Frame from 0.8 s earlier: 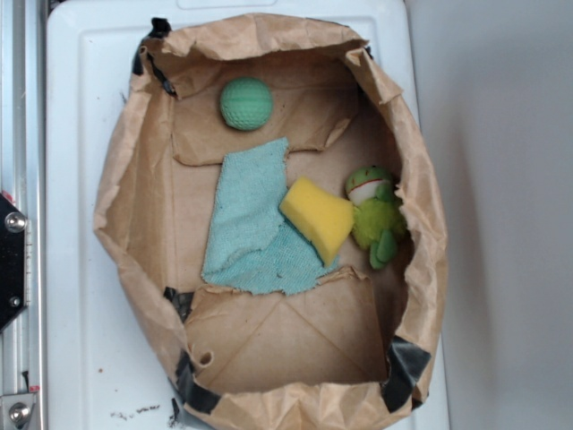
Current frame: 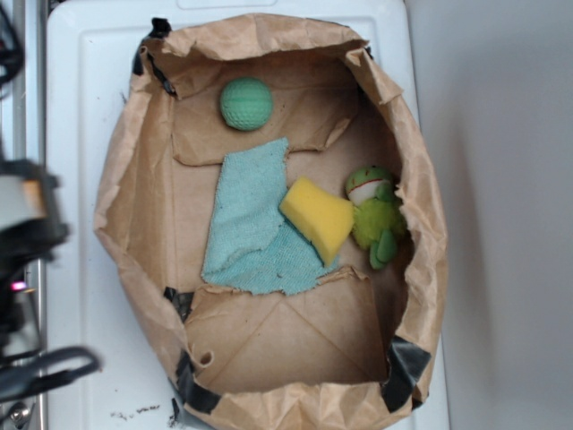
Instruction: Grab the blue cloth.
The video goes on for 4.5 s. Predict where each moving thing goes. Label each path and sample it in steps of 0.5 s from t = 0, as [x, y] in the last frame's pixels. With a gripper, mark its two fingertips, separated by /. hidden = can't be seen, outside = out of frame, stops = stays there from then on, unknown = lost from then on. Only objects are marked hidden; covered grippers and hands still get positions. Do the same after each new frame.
blue cloth: [258, 224] [258, 224] hidden hidden [258, 224] [258, 224] [261, 224] [245, 223] [217, 221] [189, 220]
yellow sponge: [319, 218] [319, 218] hidden hidden hidden hidden hidden hidden hidden [295, 264]
black robot gripper: outside [121, 184]/[121, 287] [246, 184]/[244, 278] [258, 188]/[255, 275] [274, 194]/[270, 274] [298, 202]/[293, 277] [303, 229]/[299, 267] [280, 233]/[278, 253] [242, 219]/[241, 239] [205, 204]/[204, 225]

